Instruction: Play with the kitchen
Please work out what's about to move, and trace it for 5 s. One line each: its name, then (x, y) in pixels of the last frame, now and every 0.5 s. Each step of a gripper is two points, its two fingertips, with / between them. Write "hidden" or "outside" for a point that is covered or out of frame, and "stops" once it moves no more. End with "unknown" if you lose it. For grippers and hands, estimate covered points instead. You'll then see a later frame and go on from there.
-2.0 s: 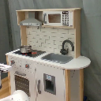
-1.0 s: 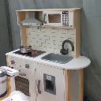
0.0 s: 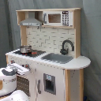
gripper: (24, 66)/(30, 69) (24, 66)/(30, 67) (18, 65)/(24, 67) (15, 67)/(21, 69) (12, 67)/(18, 70) (10, 66)/(16, 71) (9, 68)/(15, 73) (9, 71)/(15, 77) (9, 74)/(15, 81) (10, 76)/(15, 84) (11, 78)/(15, 86)

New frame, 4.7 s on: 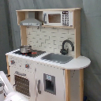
gripper: (10, 77)/(15, 84) (11, 77)/(15, 86) (12, 73)/(15, 82) (13, 71)/(16, 81) (16, 70)/(18, 79) (19, 69)/(20, 78) (21, 70)/(22, 78) (20, 70)/(20, 79) (15, 71)/(15, 80) (13, 72)/(14, 81) (13, 70)/(15, 79)

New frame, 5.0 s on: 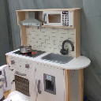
gripper: (13, 70)/(15, 79) (12, 65)/(15, 75) (12, 60)/(15, 70) (12, 56)/(16, 65) (13, 53)/(17, 62) (13, 50)/(18, 58) (13, 47)/(18, 54) (13, 45)/(19, 52) (14, 42)/(21, 48) (16, 38)/(23, 43) (18, 35)/(25, 39)

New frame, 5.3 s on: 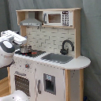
gripper: (19, 32)/(26, 36) (21, 31)/(28, 33) (24, 31)/(31, 32) (27, 29)/(34, 30) (31, 27)/(38, 27) (37, 27)/(44, 27) (41, 26)/(49, 26) (42, 25)/(49, 24) (42, 24)/(50, 23) (39, 22)/(46, 22) (34, 24)/(42, 24)

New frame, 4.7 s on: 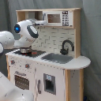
gripper: (36, 22)/(44, 22) (33, 25)/(41, 26) (31, 29)/(39, 30) (34, 28)/(41, 29) (40, 23)/(48, 25) (43, 23)/(50, 25) (44, 23)/(52, 25) (35, 25)/(42, 28) (28, 27)/(36, 30) (26, 28)/(33, 32) (24, 31)/(31, 35)

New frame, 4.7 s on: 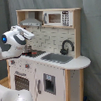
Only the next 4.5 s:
gripper: (25, 29)/(32, 33) (24, 32)/(30, 37) (22, 34)/(28, 40) (21, 34)/(26, 40) (20, 35)/(24, 42) (18, 37)/(22, 44) (16, 38)/(19, 46) (14, 39)/(16, 47) (14, 40)/(14, 49) (16, 41)/(15, 49)

